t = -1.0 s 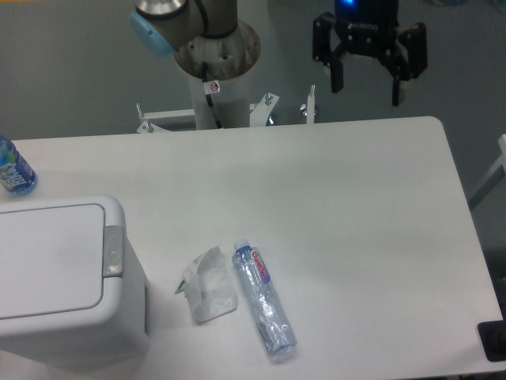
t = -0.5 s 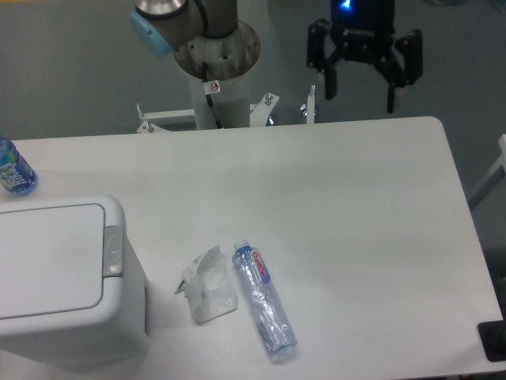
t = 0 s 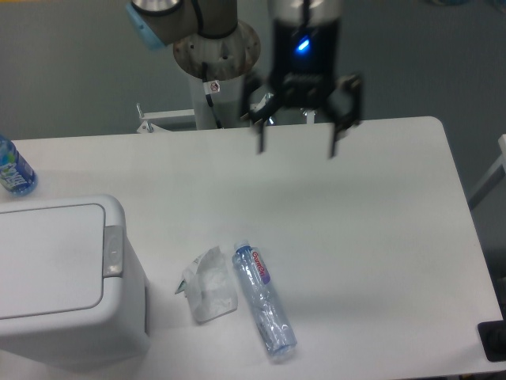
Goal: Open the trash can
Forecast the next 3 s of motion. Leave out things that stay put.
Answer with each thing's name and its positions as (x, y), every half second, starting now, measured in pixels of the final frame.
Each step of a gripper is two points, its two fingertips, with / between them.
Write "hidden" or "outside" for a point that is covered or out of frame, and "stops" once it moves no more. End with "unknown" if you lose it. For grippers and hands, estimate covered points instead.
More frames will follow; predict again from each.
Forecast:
gripper: (343, 146)/(277, 145) (228, 217)/(165, 205) (196, 252)/(133, 240) (186, 259)/(123, 247) (180, 261)/(118, 248) (180, 263)/(118, 250) (181, 266)/(119, 253)

